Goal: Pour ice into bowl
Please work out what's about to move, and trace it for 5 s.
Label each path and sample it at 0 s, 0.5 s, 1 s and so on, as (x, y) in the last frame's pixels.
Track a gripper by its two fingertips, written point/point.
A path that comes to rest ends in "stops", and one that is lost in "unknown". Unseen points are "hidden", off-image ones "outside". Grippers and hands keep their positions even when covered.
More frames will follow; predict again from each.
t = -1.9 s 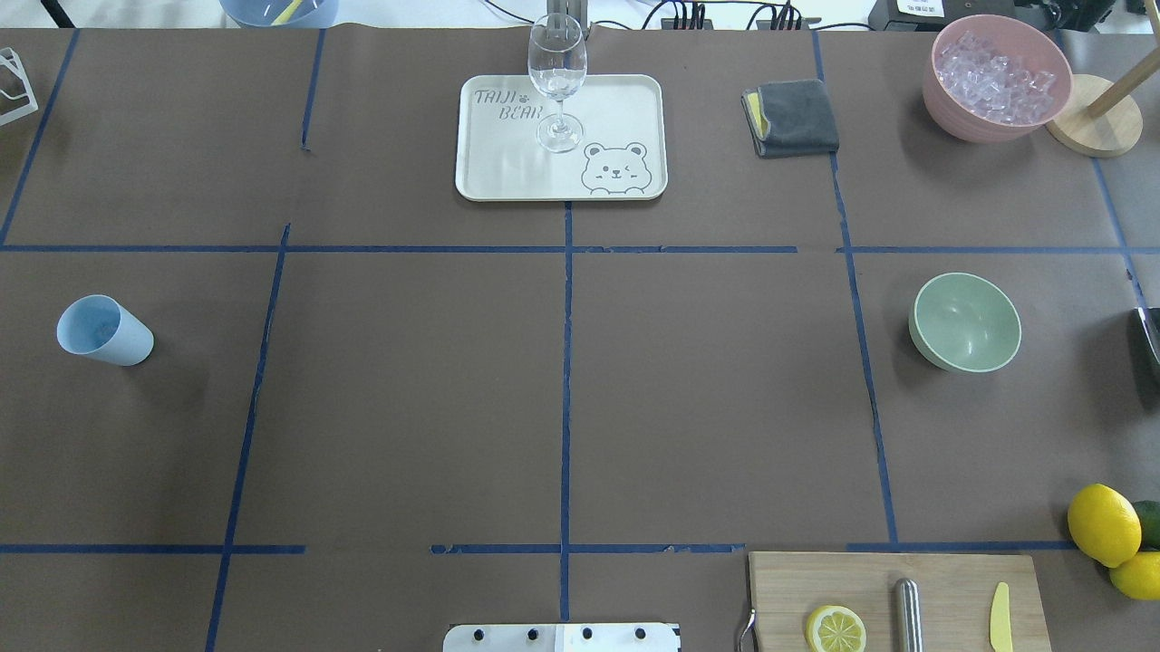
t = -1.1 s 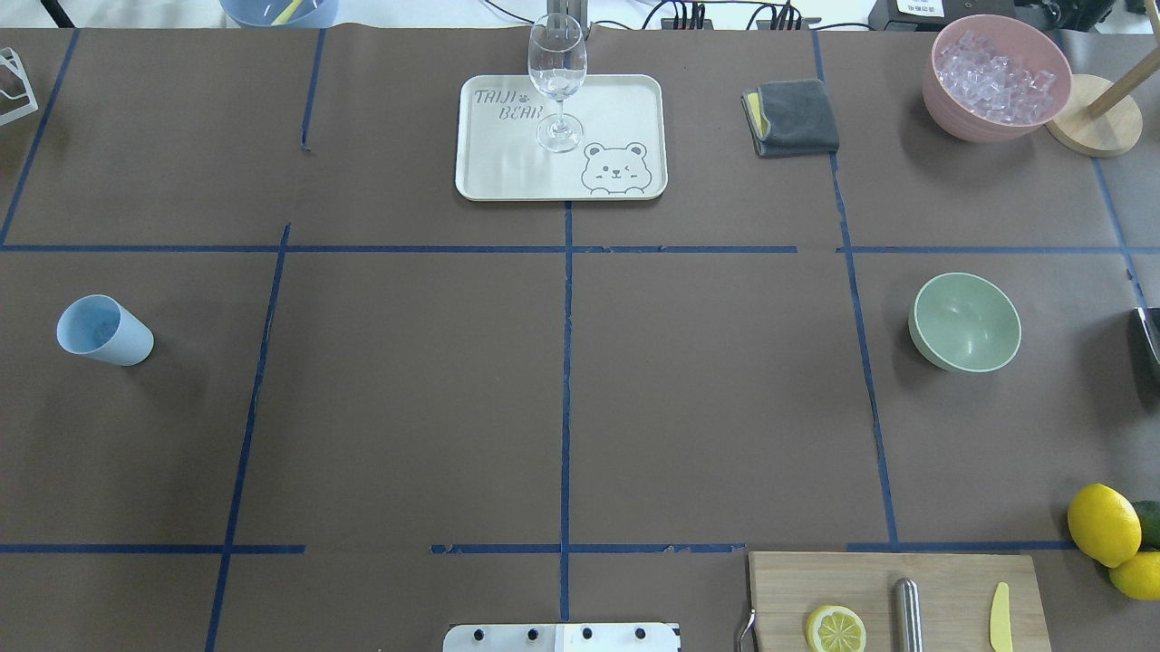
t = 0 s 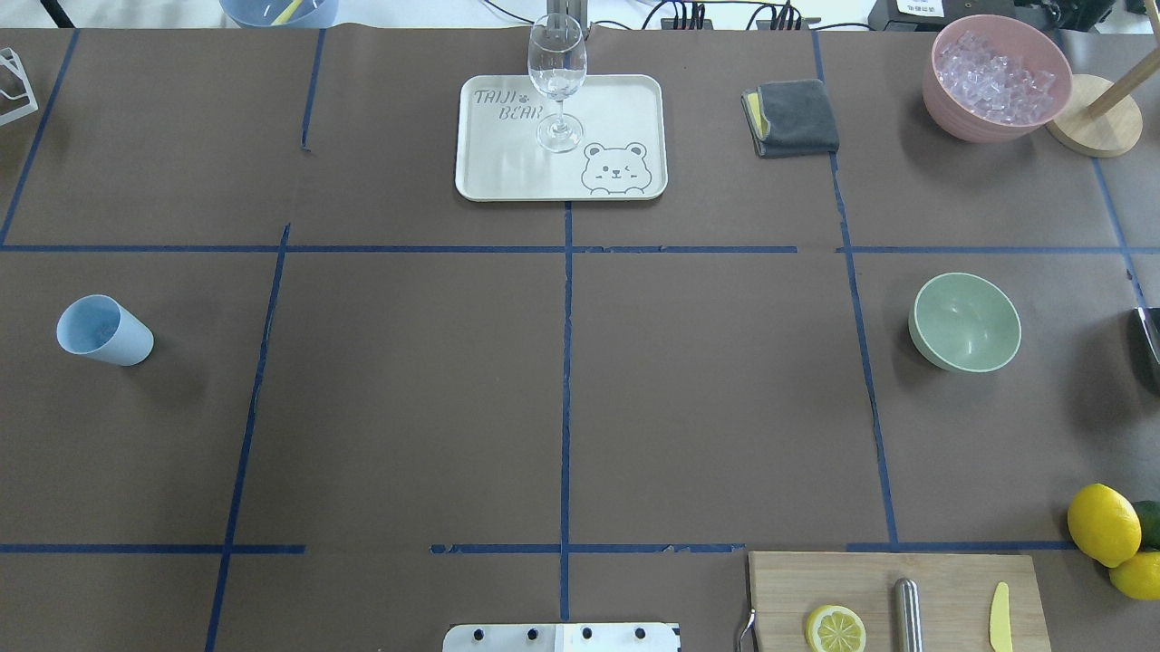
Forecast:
green bowl: (964, 322) (964, 322) (964, 322) (959, 324) (955, 326) (944, 321) (906, 296) (808, 268) (686, 262) (537, 281) (455, 296)
robot's left gripper: outside outside outside outside outside outside outside/(73, 364) (39, 412)/(113, 405) (27, 400)/(99, 395) (52, 385)/(121, 381) (61, 378)/(130, 376)
robot's right gripper: outside (1057, 253)/(1121, 262) (974, 304)/(1036, 307) (971, 330)/(1030, 331) (982, 335)/(1007, 335) (975, 326)/(979, 326) (940, 303)/(944, 303) (820, 273)/(823, 275) (660, 301)/(664, 303) (546, 310)/(551, 312) (490, 325)/(494, 326)

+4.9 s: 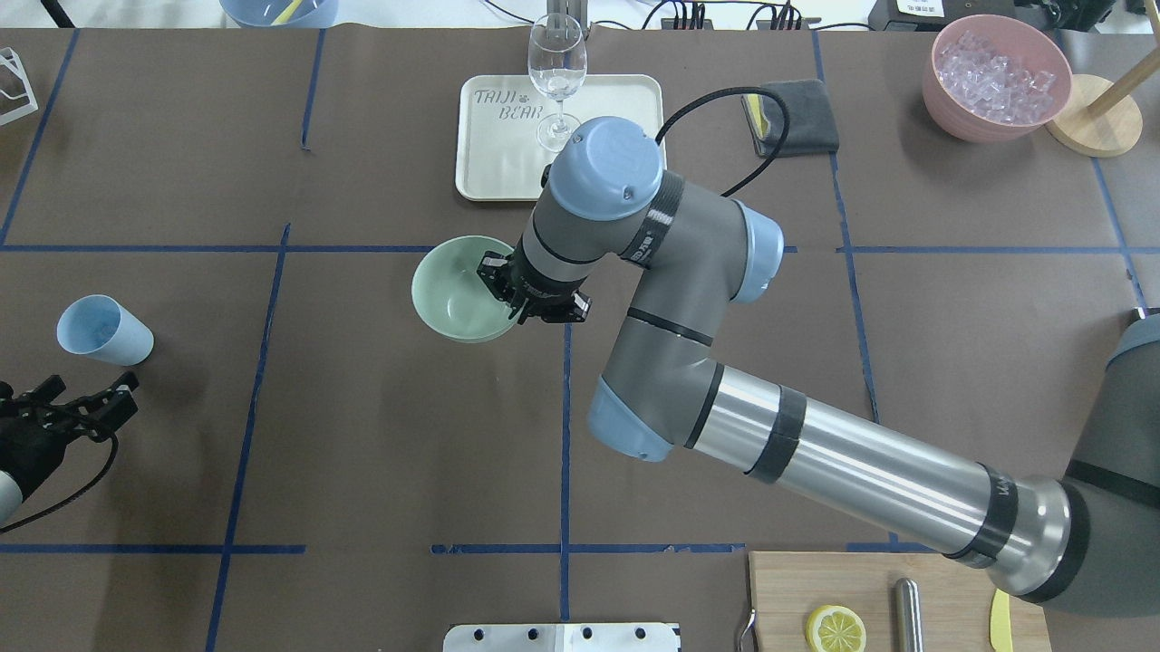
green bowl: (468, 290) (426, 313) (428, 325) stops
light blue cup: (105, 331) (105, 331) (105, 331) (105, 331) (105, 331) (104, 330) (101, 328) (101, 326) (100, 310) (100, 267) (127, 237)
clear ice cubes: hidden hidden hidden hidden hidden hidden hidden hidden hidden (105, 252) (130, 246)
robot's left gripper: (62, 379)/(131, 376) (64, 377)/(134, 376) (76, 376)/(145, 375) (71, 368)/(141, 368) (80, 355)/(150, 355) (69, 341)/(140, 338) (77, 336)/(147, 332) (83, 331)/(153, 328) (89, 314)/(150, 311) (88, 251)/(143, 256) (111, 228)/(169, 239)
robot's right gripper: (503, 320)/(507, 321) (468, 336)/(473, 338) (431, 341)/(480, 359) (412, 327)/(478, 352) (411, 320)/(478, 346) (437, 307)/(506, 333) (523, 284)/(593, 302) (549, 276)/(618, 293) (554, 274)/(623, 291) (557, 271)/(626, 288) (614, 294)/(685, 308)

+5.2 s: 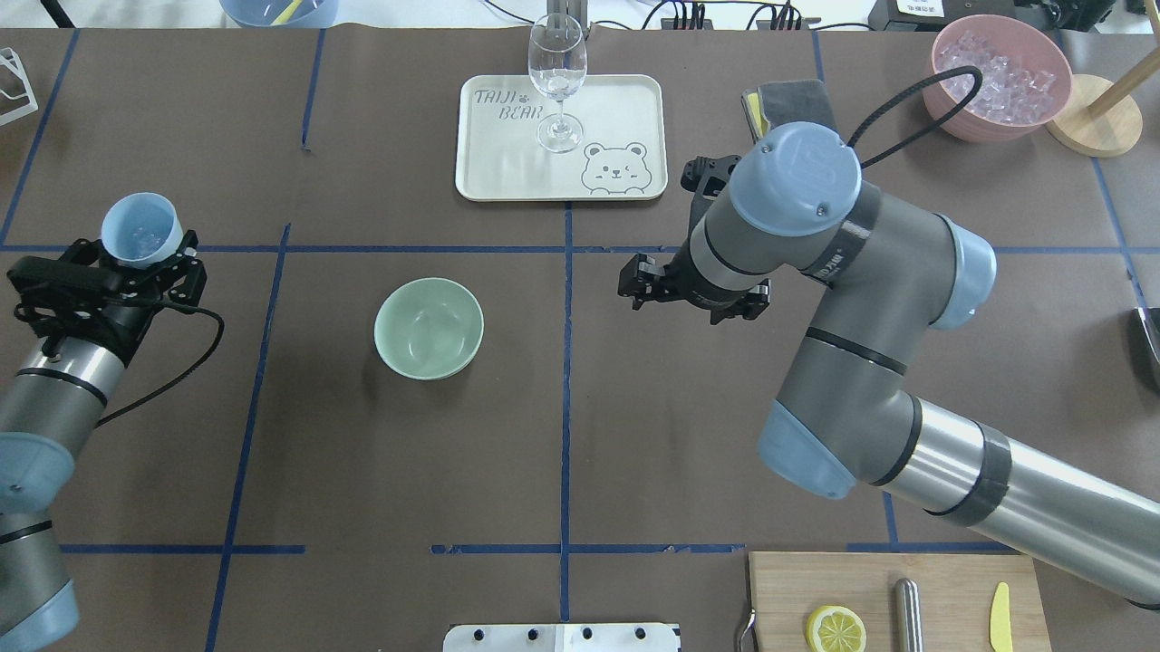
light blue cup: (143, 234) (224, 217) (264, 228) (336, 282) (335, 287) (330, 293) (328, 290) stops
clear ice cubes: (145, 243) (224, 226) (264, 237) (330, 288) (332, 290) hidden (402, 319) (437, 337) stops
robot's left gripper: (133, 224)/(191, 235) (210, 203)/(266, 220) (268, 234)/(321, 256) (308, 262)/(356, 289) (309, 257)/(344, 290) (319, 257)/(335, 291) (326, 254)/(326, 285) (335, 251)/(331, 282) (334, 247)/(331, 278) (325, 243)/(333, 275) (312, 246)/(336, 277)
robot's right gripper: (634, 301)/(705, 314) (677, 315)/(746, 327) (687, 315)/(755, 327) (686, 314)/(754, 326) (685, 314)/(753, 326) (684, 313)/(752, 326) (684, 313)/(751, 326) (684, 312)/(751, 326) (683, 314)/(750, 327) stops

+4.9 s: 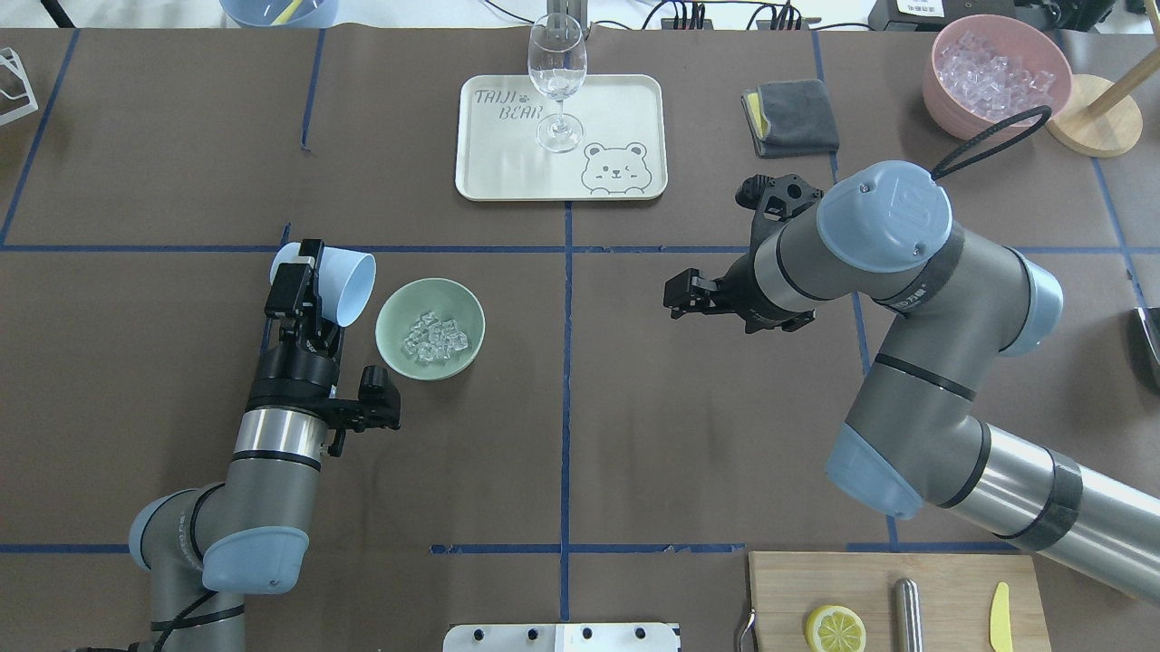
light blue cup: (326, 281) (344, 289) (344, 296) (311, 298) (278, 300) (171, 311) (94, 323) (83, 331) (86, 335) stops
robot's left gripper: (315, 243)/(332, 275) (319, 256)/(358, 287) (335, 269)/(385, 296) (334, 273)/(389, 292) (279, 283)/(334, 296) (138, 298)/(196, 312) (83, 313)/(137, 322) (82, 322)/(132, 328) (92, 330)/(140, 333) (92, 332)/(140, 335) (84, 335)/(150, 341)
robot's right gripper: (676, 311)/(743, 324) (673, 310)/(741, 323) (672, 309)/(739, 323) (669, 313)/(737, 327) (661, 316)/(729, 331) (651, 327)/(719, 342) (618, 328)/(686, 345) (598, 323)/(667, 341) (591, 325)/(660, 343) (577, 338)/(647, 356) (558, 346)/(627, 363)

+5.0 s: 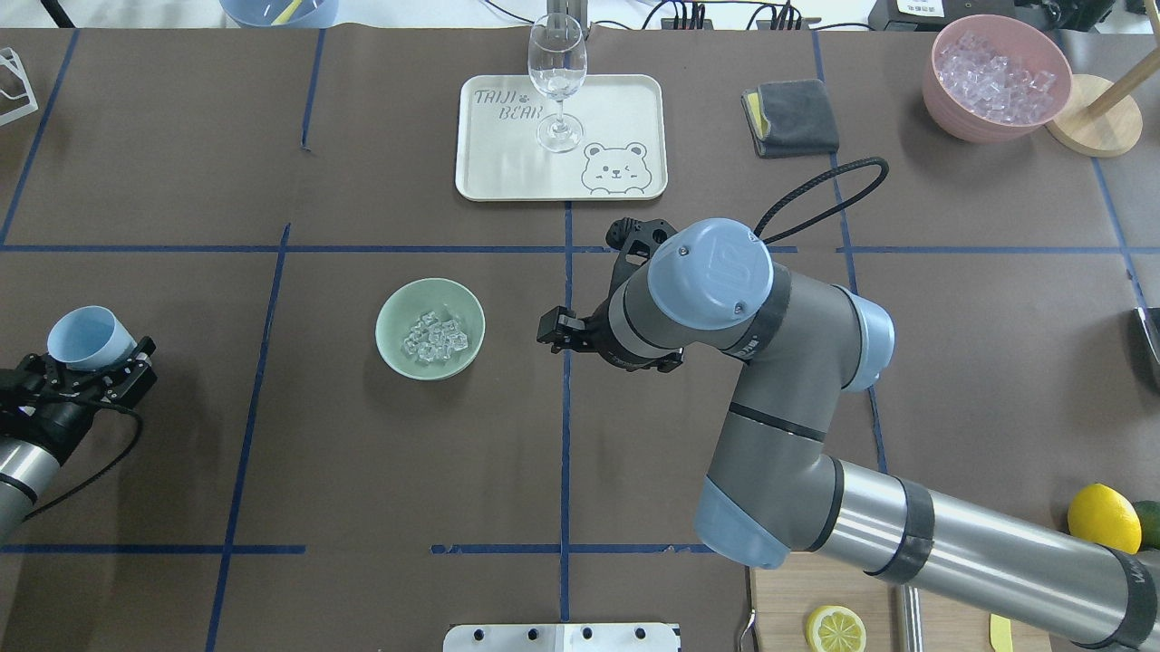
green bowl: (428, 328) (428, 328) (428, 328) (428, 328) (428, 328) (428, 328) (427, 328) (425, 328) (423, 328) (410, 319) (413, 303)
clear ice cubes: (433, 339) (433, 339) (433, 339) (433, 339) (433, 339) (433, 339) (432, 339) (430, 339) (428, 339) (415, 328) (419, 315)
robot's left gripper: (84, 335)/(150, 341) (76, 336)/(143, 345) (62, 343)/(129, 353) (65, 350)/(131, 361) (47, 336)/(115, 349) (35, 318)/(104, 331) (29, 302)/(99, 317) (18, 280)/(90, 297) (18, 270)/(90, 290) (6, 258)/(75, 277) outside
robot's right gripper: (557, 346)/(626, 362) (527, 339)/(594, 357) (514, 342)/(582, 360) (512, 348)/(579, 365) (501, 353)/(568, 369) (470, 344)/(538, 361) (457, 332)/(523, 348) (445, 328)/(510, 343) (451, 332)/(481, 339) (459, 331)/(462, 332) (494, 310)/(497, 311)

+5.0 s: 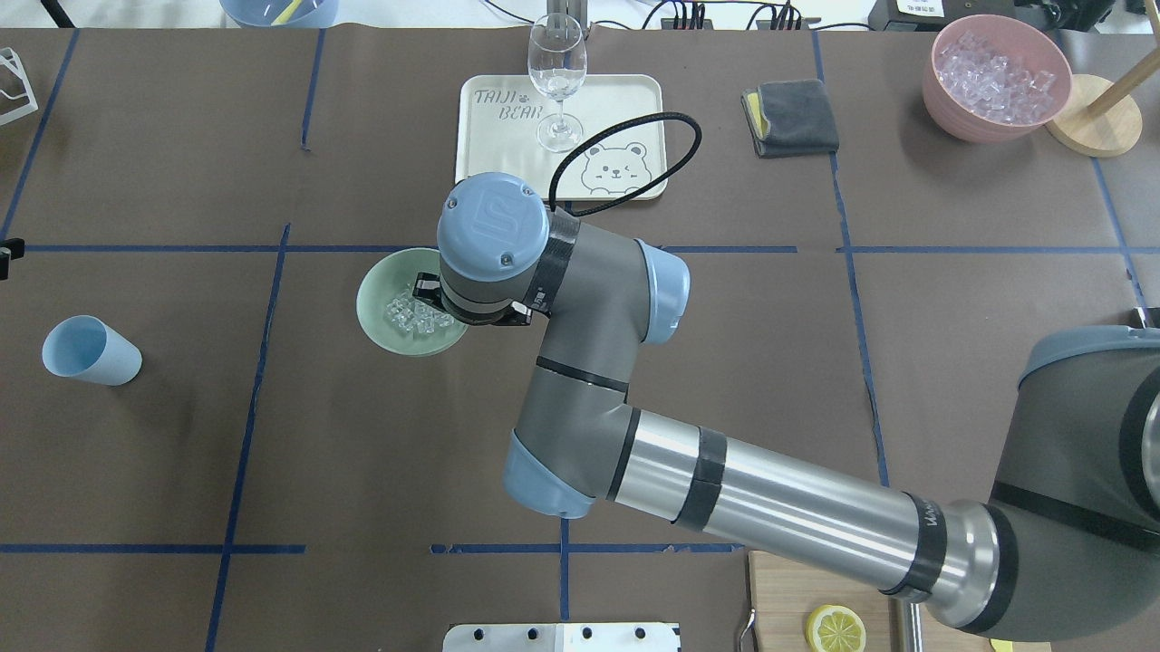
green bowl: (413, 302) (573, 269) (757, 249) (890, 270) (973, 322) (1007, 345) (1017, 348) stops
clear ice cubes: (419, 315) (570, 285) (745, 267) (869, 285) (952, 336) (985, 355) stops
robot's right gripper: (497, 310)/(501, 311) (656, 270)/(659, 271) (815, 247)/(818, 246) (948, 273)/(951, 273) (1025, 331)/(1029, 331) (1049, 345)/(1053, 345) (1066, 315)/(1118, 313) outside outside outside outside

